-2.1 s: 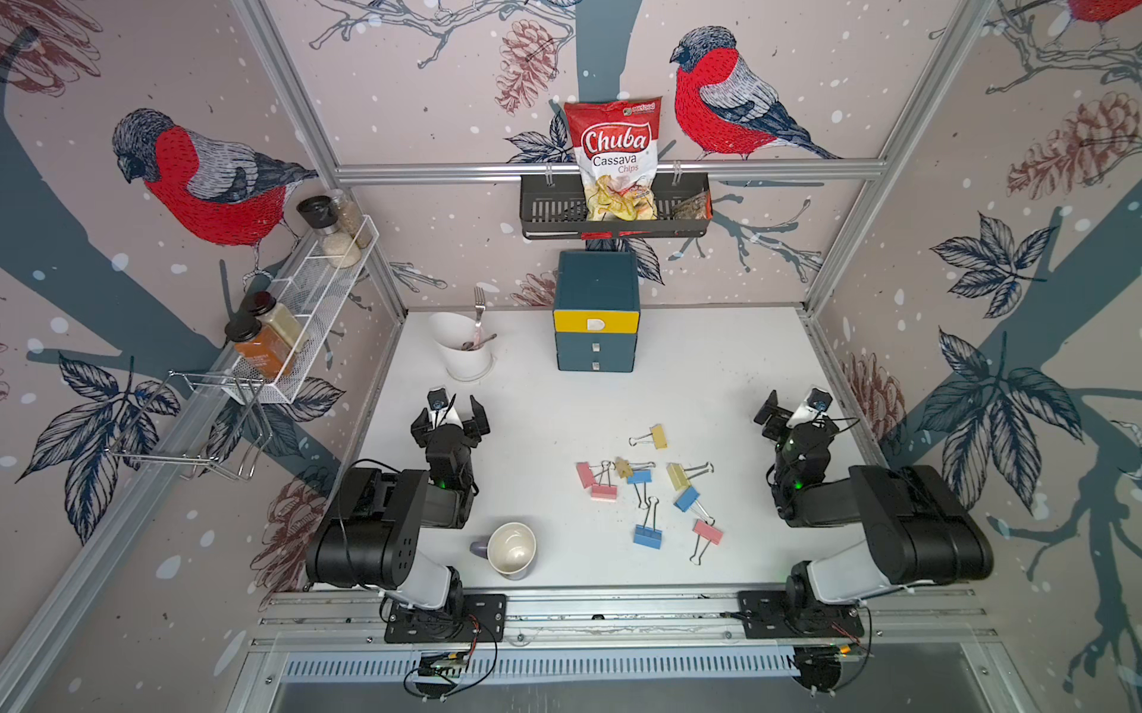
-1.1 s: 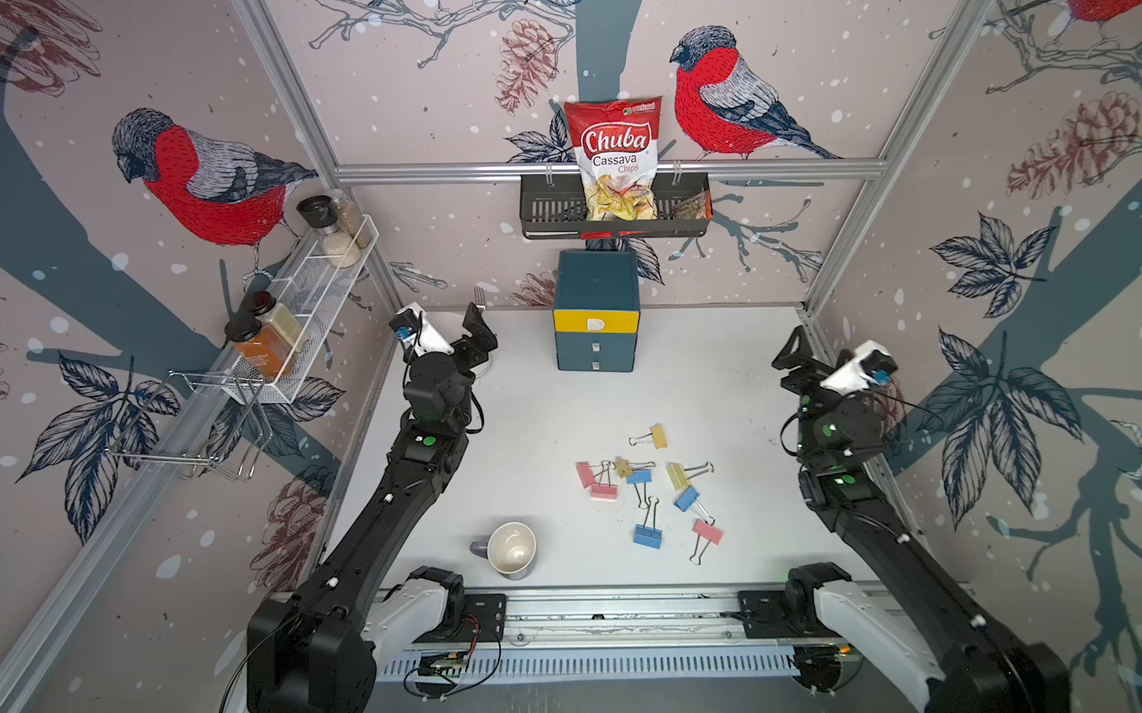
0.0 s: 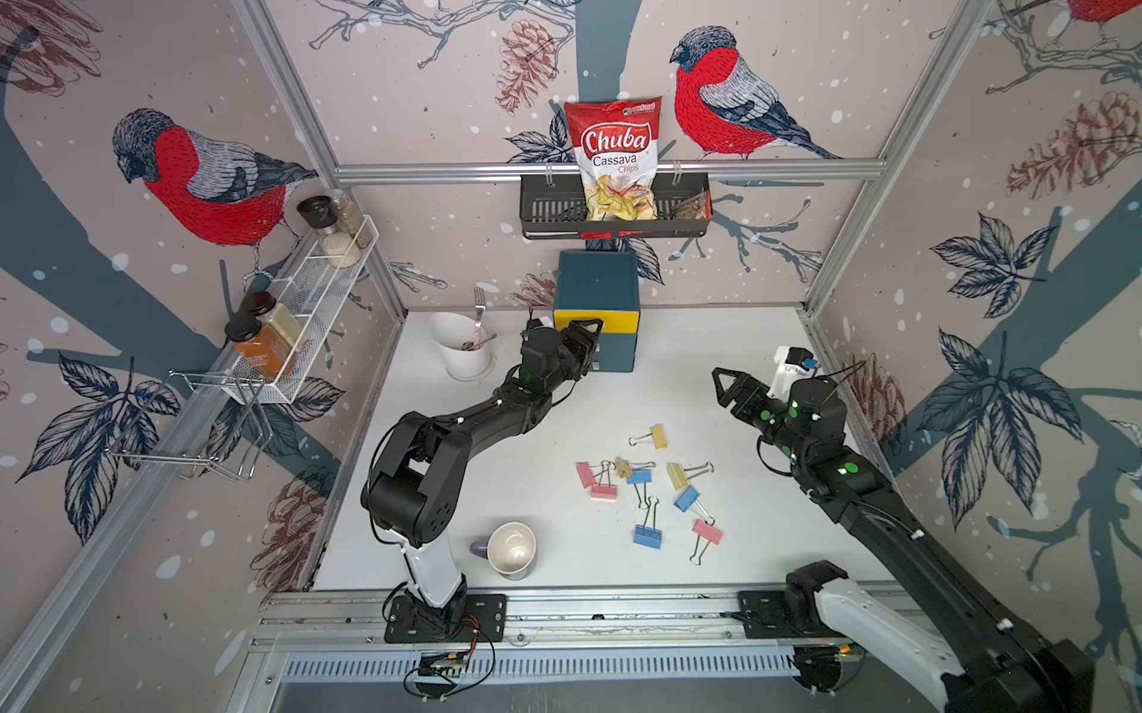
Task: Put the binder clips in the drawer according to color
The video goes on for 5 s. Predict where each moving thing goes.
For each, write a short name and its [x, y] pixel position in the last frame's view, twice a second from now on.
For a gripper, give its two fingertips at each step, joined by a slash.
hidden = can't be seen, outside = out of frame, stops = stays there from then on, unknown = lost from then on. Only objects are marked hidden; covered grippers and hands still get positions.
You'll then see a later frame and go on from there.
robot's left gripper: [595, 343]/[602, 322] [596, 337]/[600, 317] [594, 331]/[597, 314] [592, 328]/[594, 316] [593, 344]/[595, 332] [594, 370]/[596, 358] [592, 377]/[596, 358] [592, 389]/[603, 361] [580, 428]/[601, 401] [564, 449]/[592, 426] [554, 459]/[582, 438]
robot's right gripper: [715, 371]/[740, 385] [713, 370]/[739, 384] [713, 371]/[738, 384] [711, 375]/[736, 387] [698, 388]/[723, 400] [678, 414]/[708, 422] [684, 460]/[720, 471] [688, 524]/[728, 538] [695, 522]/[732, 540] [696, 519]/[727, 534] [694, 512]/[715, 523]

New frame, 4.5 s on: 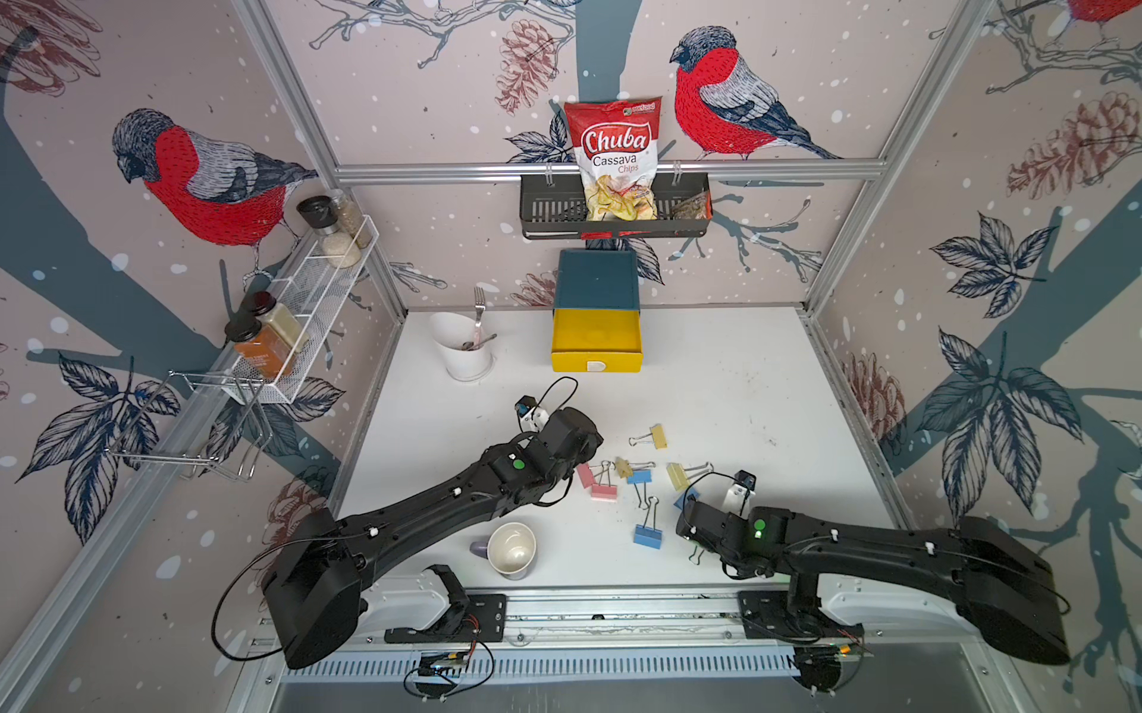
pink binder clip: [707, 535] [698, 533] [672, 409] [634, 332] [620, 330] [619, 340] stops
robot's left gripper: [565, 448]/[592, 425] [554, 459]/[583, 438] [559, 460]/[588, 443] [568, 465]/[598, 449] [568, 473]/[600, 458] [579, 485]/[613, 472] [582, 501]/[617, 496] [589, 497]/[622, 497] [597, 494]/[617, 495] [623, 466]/[647, 466] [611, 354]/[635, 352]
robot's right gripper: [696, 518]/[728, 534] [695, 514]/[716, 525] [685, 399]/[705, 410] [629, 298]/[649, 305] [612, 314]/[632, 320] [610, 297]/[642, 306] [664, 348]/[706, 357] [688, 423]/[724, 432] [689, 440]/[724, 450] [692, 449]/[726, 458] [685, 458]/[720, 466]

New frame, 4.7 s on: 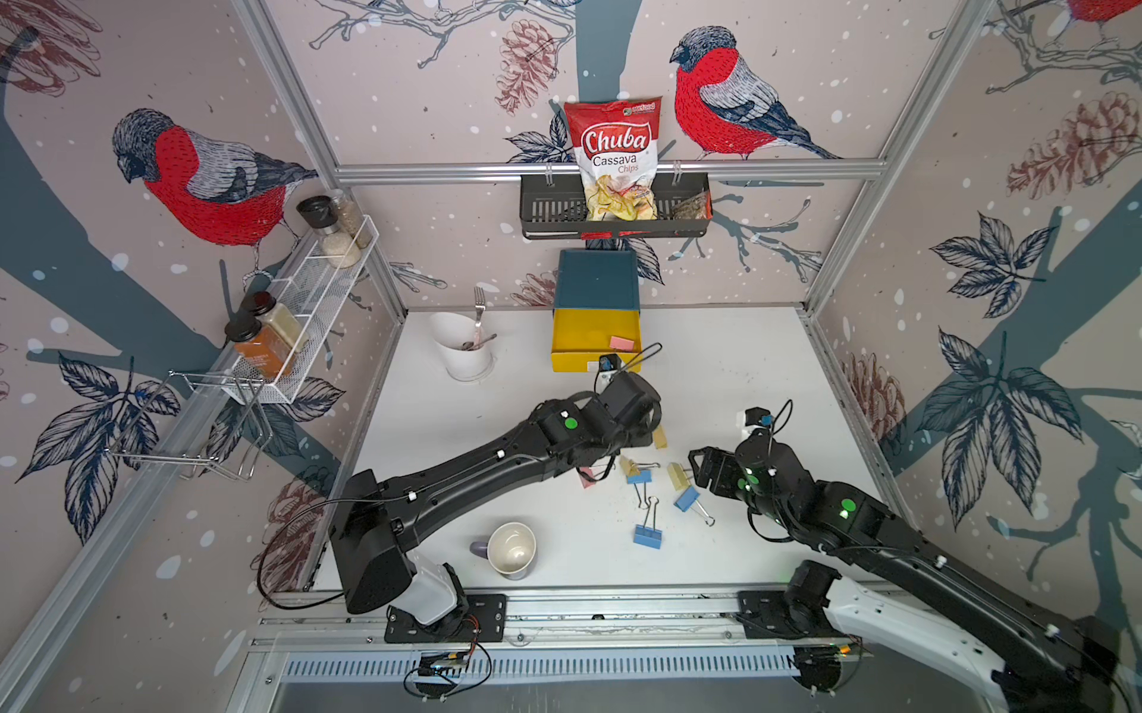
robot's left gripper: [622, 419]/[647, 417] [599, 333]/[622, 331] [593, 339]/[615, 339] [580, 327]/[615, 328] [572, 420]/[601, 440] [571, 453]/[592, 489] [579, 450]/[597, 488] [578, 462]/[594, 496] [584, 468]/[592, 486] [622, 420]/[635, 441] [605, 332]/[624, 345]
robot's right gripper: [690, 455]/[725, 463] [682, 459]/[717, 467] [681, 460]/[716, 468] [679, 460]/[716, 467] [679, 444]/[716, 450] [679, 436]/[715, 441] [681, 436]/[717, 442] [681, 437]/[718, 443] [682, 439]/[719, 445] stops

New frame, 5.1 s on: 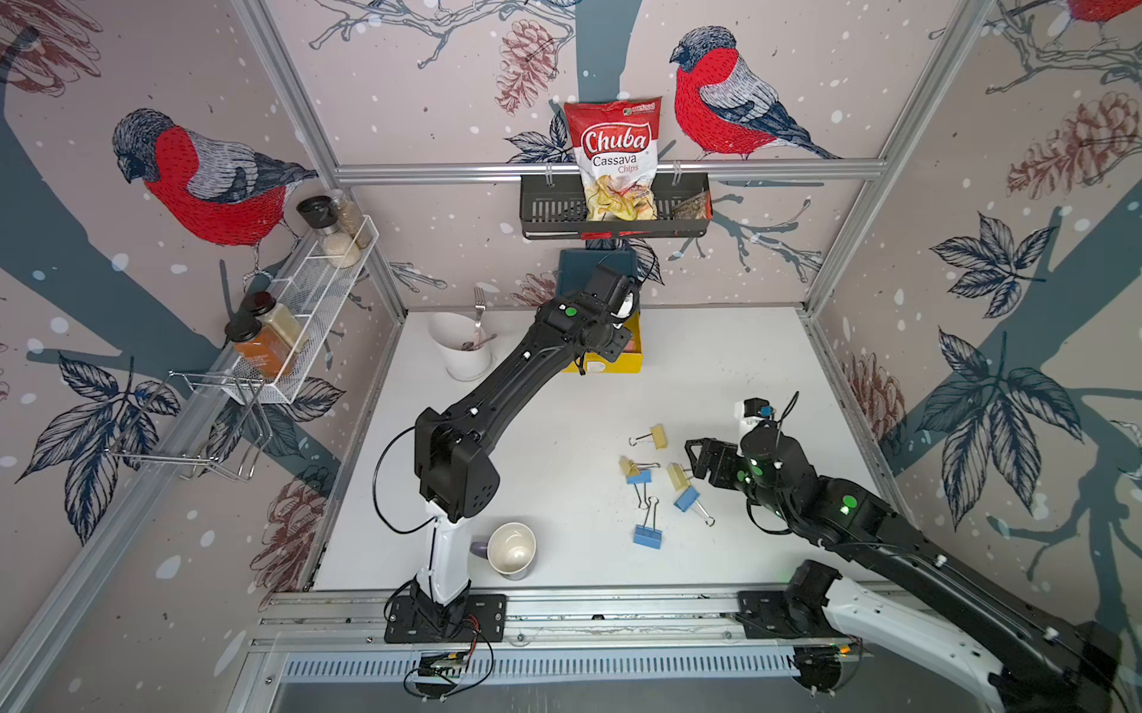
robot's left gripper: [602, 329]/[621, 342] [591, 327]/[623, 345] [572, 359]/[601, 356] [570, 386]/[579, 371] [574, 368]/[577, 359] [585, 348]/[587, 340] [588, 334]/[590, 324] [586, 334]/[590, 318] [594, 361]/[598, 343] [601, 353]/[603, 343] [602, 346]/[603, 344]

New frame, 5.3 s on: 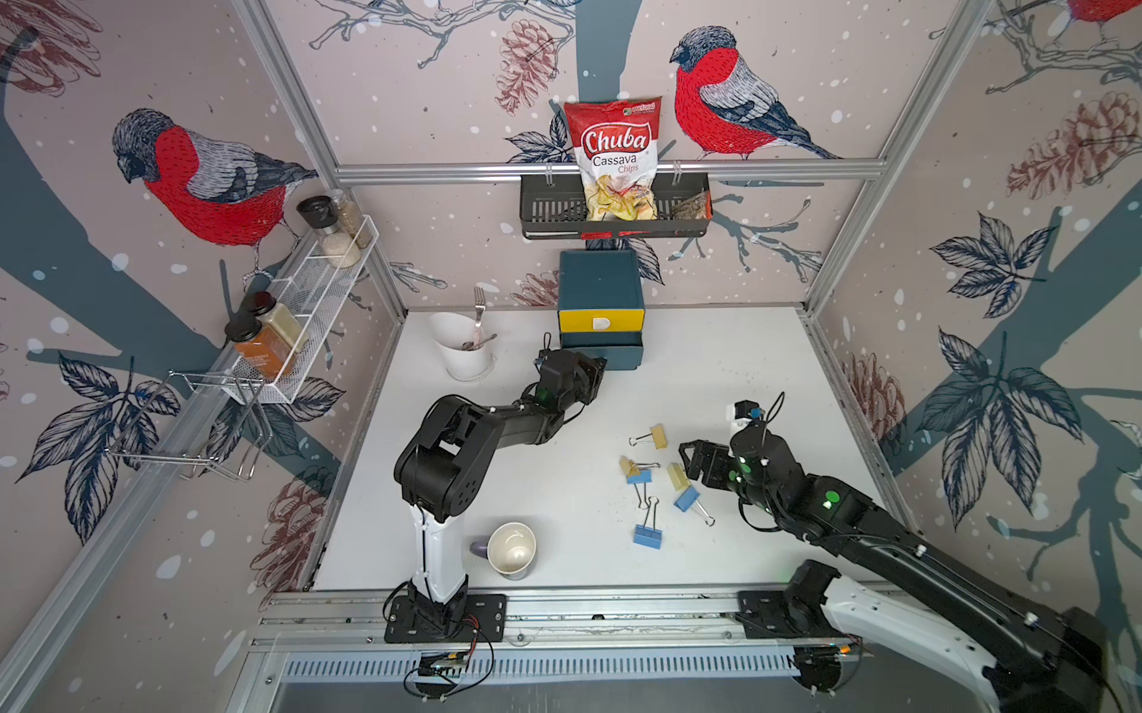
robot's left gripper: [605, 362]/[606, 361] [603, 388]/[603, 387] [604, 389]/[605, 387] [604, 405]/[614, 381] [580, 421]/[598, 399] [544, 438]/[566, 416] [527, 445]/[551, 423] [526, 446]/[549, 424] [527, 444]/[549, 423] [537, 450]/[562, 431] [555, 456]/[582, 443]
robot's right gripper: [681, 447]/[716, 455] [676, 452]/[713, 460] [669, 457]/[708, 465] [640, 499]/[683, 502] [627, 489]/[663, 490] [623, 488]/[657, 479] [619, 532]/[659, 533] [627, 534]/[664, 542] [634, 537]/[663, 544] [637, 503]/[663, 511] [629, 379]/[654, 383]

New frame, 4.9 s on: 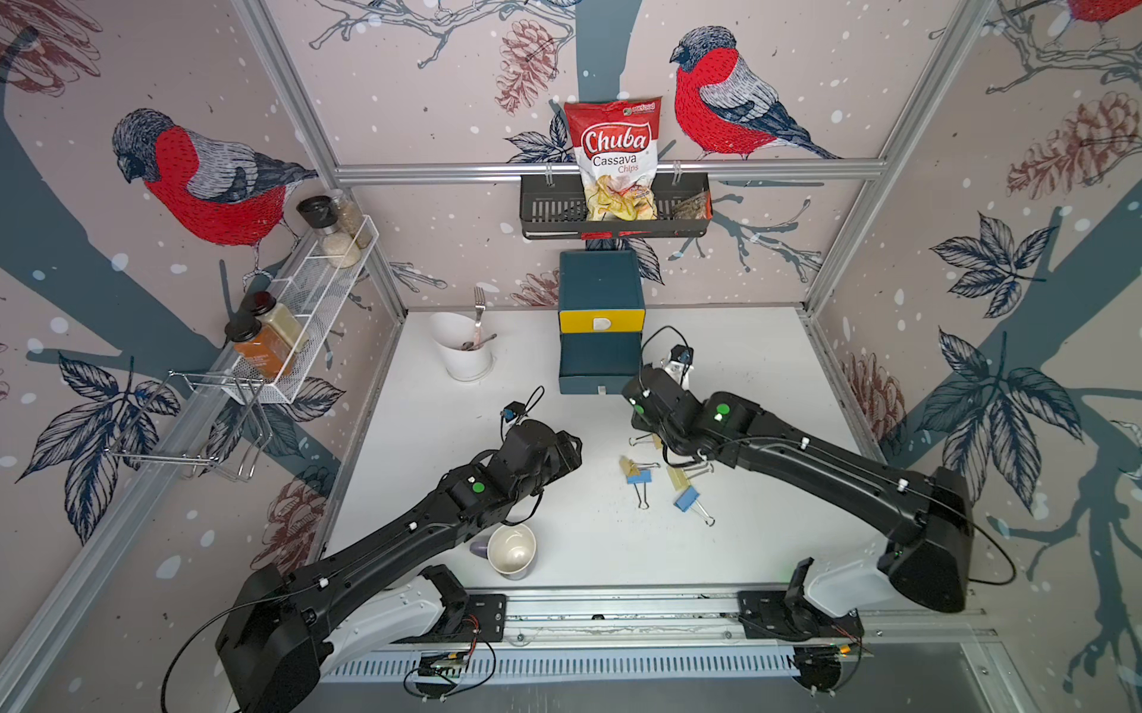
robot's left gripper: [553, 457]/[580, 442] [563, 462]/[591, 450] [573, 469]/[601, 458] stops
robot's right gripper: [639, 399]/[664, 405] [614, 357]/[637, 358] [605, 362]/[637, 361] [656, 406]/[698, 404] [673, 470]/[715, 474] [659, 489]/[697, 490] [640, 505]/[678, 499] [646, 523]/[684, 513] stops

